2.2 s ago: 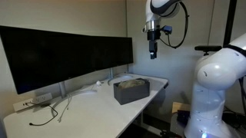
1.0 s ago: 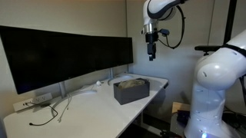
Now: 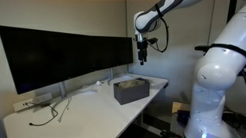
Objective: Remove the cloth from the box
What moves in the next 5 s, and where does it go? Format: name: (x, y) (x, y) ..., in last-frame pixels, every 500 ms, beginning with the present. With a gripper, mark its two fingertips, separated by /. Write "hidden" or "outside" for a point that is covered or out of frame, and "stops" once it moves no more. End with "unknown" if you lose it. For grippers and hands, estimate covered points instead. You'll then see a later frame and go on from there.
gripper: (145, 62)/(142, 65) (147, 66)/(143, 70) (145, 74)/(140, 77) (141, 75)/(137, 79) (143, 81)/(139, 85) (139, 84)/(135, 88) (135, 81)/(131, 85) (132, 76)/(128, 80) (133, 81)/(129, 85) (133, 88)/(129, 92) (134, 89)/(132, 90)

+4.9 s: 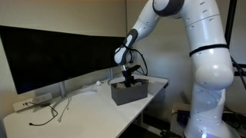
brown cloth: (129, 87) (130, 87) (129, 84) (123, 75) (109, 67) (102, 90) (94, 113) (91, 123) stops
gripper: (134, 88)/(131, 91) (134, 89)/(133, 90) (131, 80)/(130, 81) (127, 68)/(126, 69) (114, 59)/(112, 60) (100, 66)/(99, 68) (94, 74)/(89, 80) (109, 71)/(101, 78) (127, 76)/(121, 81) (133, 80)/(127, 85) (133, 87)/(126, 90)

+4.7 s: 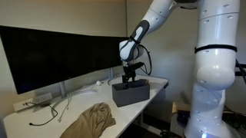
white cloth: hidden hidden hidden hidden hidden (125, 89) (119, 80) (105, 72) (94, 81) (94, 104) (97, 117)
gripper: (134, 82)/(127, 87) (132, 88)/(126, 92) (134, 94)/(128, 99) (134, 96)/(130, 99) (133, 97)/(131, 98) (124, 90)/(124, 91) (118, 74)/(118, 75) (105, 63)/(104, 64) (93, 73)/(92, 73) (92, 93)/(89, 95) (97, 95)/(91, 103)

